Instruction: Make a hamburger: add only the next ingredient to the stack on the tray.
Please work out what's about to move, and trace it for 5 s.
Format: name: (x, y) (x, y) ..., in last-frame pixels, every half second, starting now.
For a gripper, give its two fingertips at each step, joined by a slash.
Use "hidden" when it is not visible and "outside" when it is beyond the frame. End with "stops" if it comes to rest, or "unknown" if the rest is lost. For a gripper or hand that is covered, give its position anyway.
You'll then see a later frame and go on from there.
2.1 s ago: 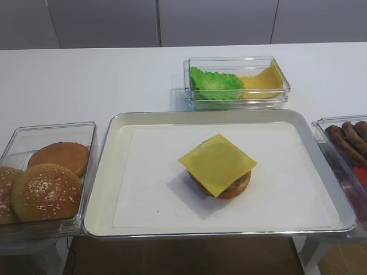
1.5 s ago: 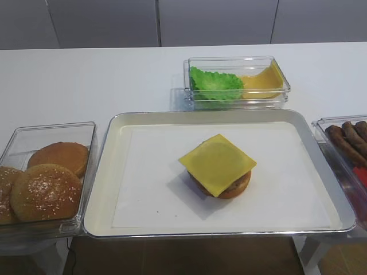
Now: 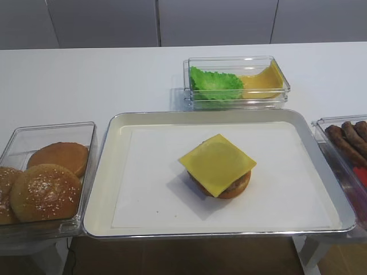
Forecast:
sesame top bun: (3, 195) (3, 195) (3, 195) (3, 195) (3, 195) (3, 195) (3, 194) (0, 190) (2, 187) (2, 187) (2, 168)
robot's left gripper: outside outside outside outside outside outside outside outside outside outside/(1, 178) outside

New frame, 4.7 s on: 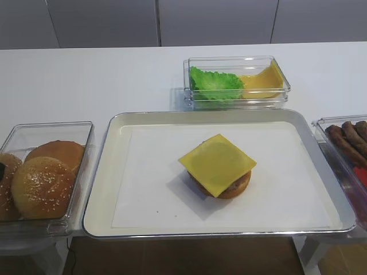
sesame top bun: (2, 186) (3, 154) (33, 125) (108, 130) (184, 144) (217, 137) (234, 127) (238, 144) (233, 145) (226, 144) (228, 142)
sesame top bun: (43, 188) (43, 186) (38, 193) stops
robot's left gripper: outside outside outside/(1, 98) (91, 111)/(98, 109) (176, 134)/(183, 131) (206, 119)/(213, 116) (222, 116)/(228, 111) (227, 135)/(233, 130) (221, 134)/(226, 129) (211, 131)/(216, 127) (217, 130)/(221, 126)

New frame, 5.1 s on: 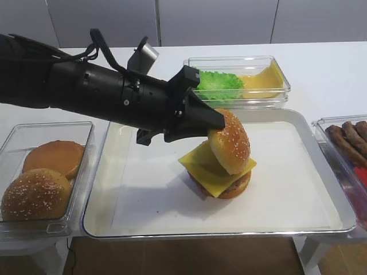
sesame top bun: (229, 142) (228, 145) (227, 146) (222, 150) (217, 153) (214, 155) (215, 156) (220, 159) stops
robot's left gripper: (216, 131)/(221, 127) (215, 136)/(220, 132) (212, 139)/(221, 132) (207, 144)/(222, 133) (194, 148)/(214, 133) (188, 154)/(210, 141) (189, 154)/(211, 141) (193, 159)/(216, 147) (185, 162)/(214, 150) (179, 152)/(208, 141) (120, 120)/(151, 113)

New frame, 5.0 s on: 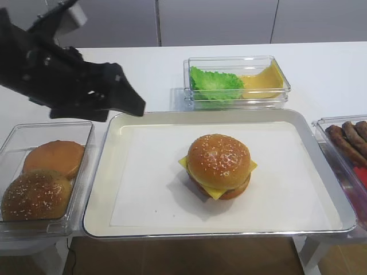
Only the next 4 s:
robot's left gripper: (111, 119)/(142, 113) outside/(20, 123) outside outside stops

